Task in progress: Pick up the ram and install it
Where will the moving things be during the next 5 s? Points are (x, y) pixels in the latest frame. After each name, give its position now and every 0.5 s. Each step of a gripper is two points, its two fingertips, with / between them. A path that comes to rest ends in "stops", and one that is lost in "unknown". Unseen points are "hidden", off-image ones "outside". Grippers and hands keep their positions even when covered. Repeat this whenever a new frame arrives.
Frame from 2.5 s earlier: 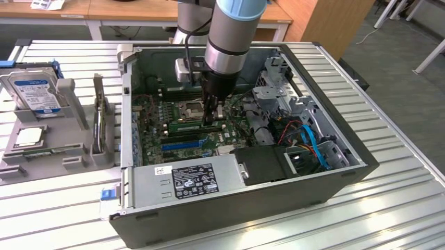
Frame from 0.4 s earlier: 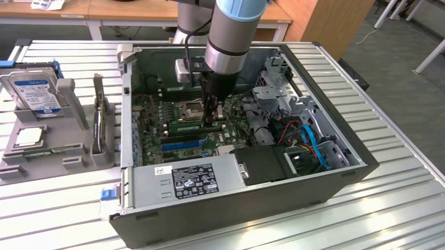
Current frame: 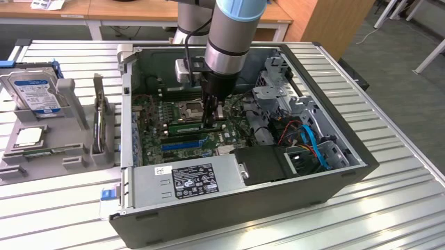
black robot gripper: (208, 128)/(207, 124) (208, 127)/(207, 122) (208, 125)/(207, 120) (209, 122)/(208, 117) (209, 119)/(209, 113) (210, 115)/(210, 109) (211, 110)/(210, 104) (212, 106)/(211, 100) (213, 102)/(212, 96) (213, 98)/(213, 92) (214, 94)/(213, 88)

